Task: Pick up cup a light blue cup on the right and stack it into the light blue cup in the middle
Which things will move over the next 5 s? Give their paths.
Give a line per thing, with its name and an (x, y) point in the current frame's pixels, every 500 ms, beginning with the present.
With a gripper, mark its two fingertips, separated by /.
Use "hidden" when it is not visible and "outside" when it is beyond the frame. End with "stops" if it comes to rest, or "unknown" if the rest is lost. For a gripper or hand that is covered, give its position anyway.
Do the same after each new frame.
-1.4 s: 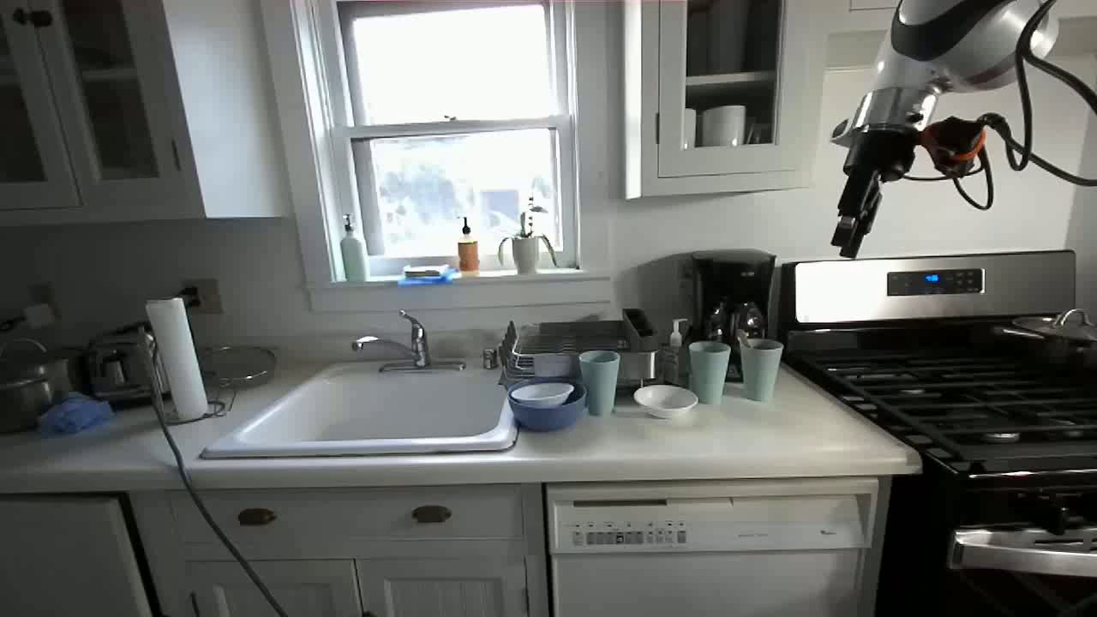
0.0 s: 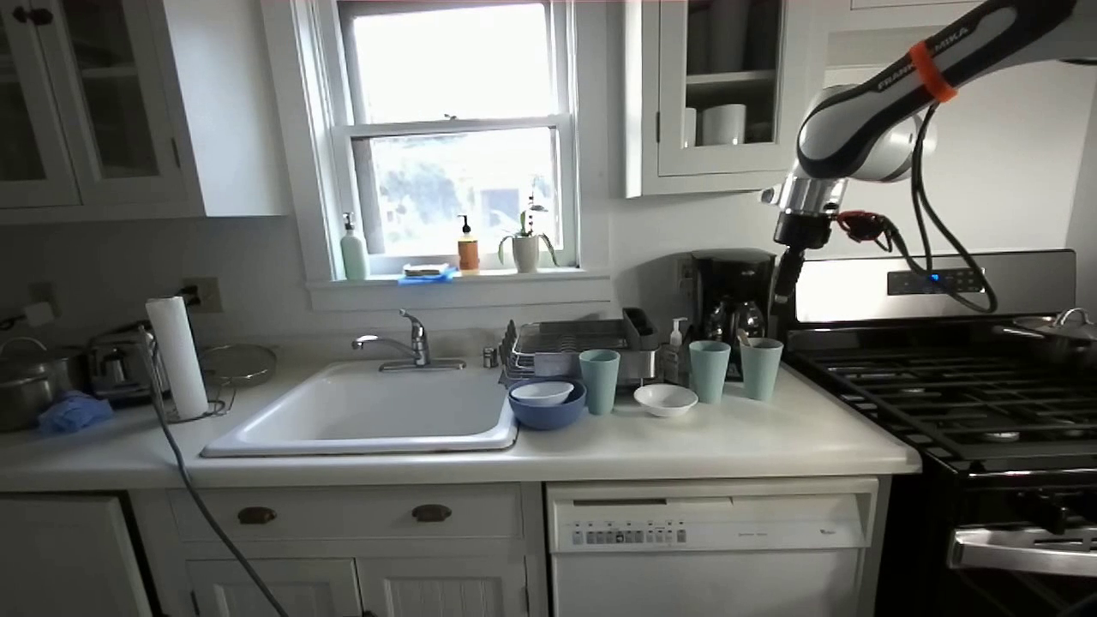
gripper: (781, 305)/(777, 316) (781, 330)/(775, 344) (813, 311)/(811, 326) (809, 323)/(806, 332) (804, 320)/(800, 331) (788, 332)/(786, 347) (774, 343)/(775, 361) (770, 349)/(773, 366) (769, 358)/(771, 365) (768, 360)/(768, 360) (773, 344)/(773, 344)

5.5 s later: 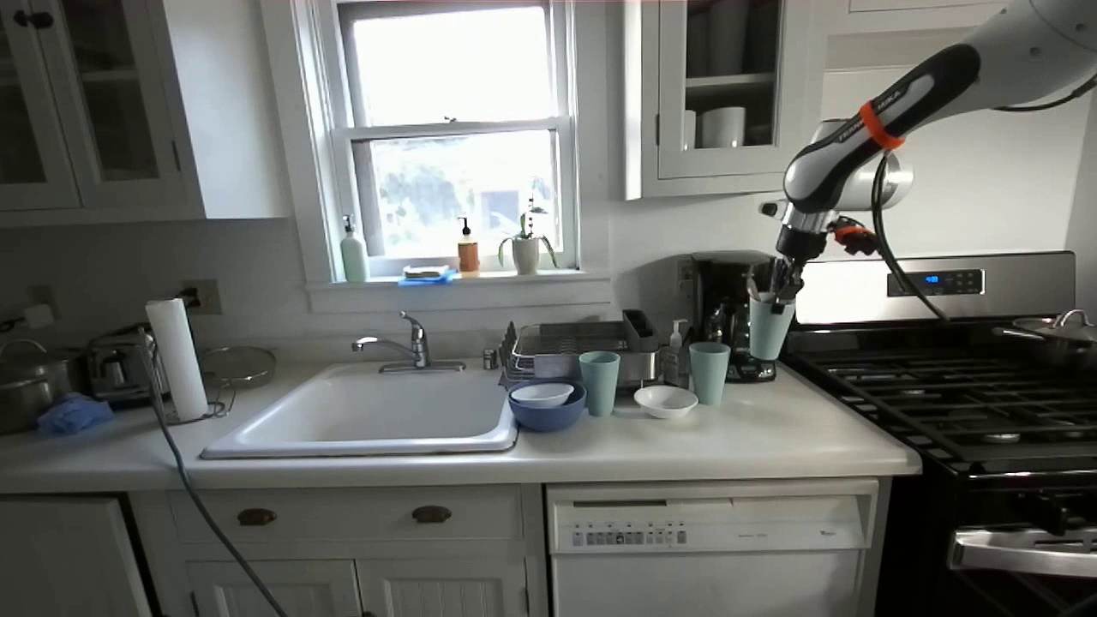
light blue cup: (770, 326) (754, 320) (738, 315) (725, 313) (719, 322) (715, 330) (714, 344) (709, 357) stops
gripper: (776, 311)/(776, 312) (753, 295)/(754, 295) (740, 293)/(740, 294) (735, 301)/(735, 302) (729, 309)/(729, 310) (723, 317)/(723, 318) (722, 329)/(722, 330) (721, 341)/(721, 342) (714, 330)/(718, 340) (726, 317)/(731, 334) (758, 298)/(754, 303)

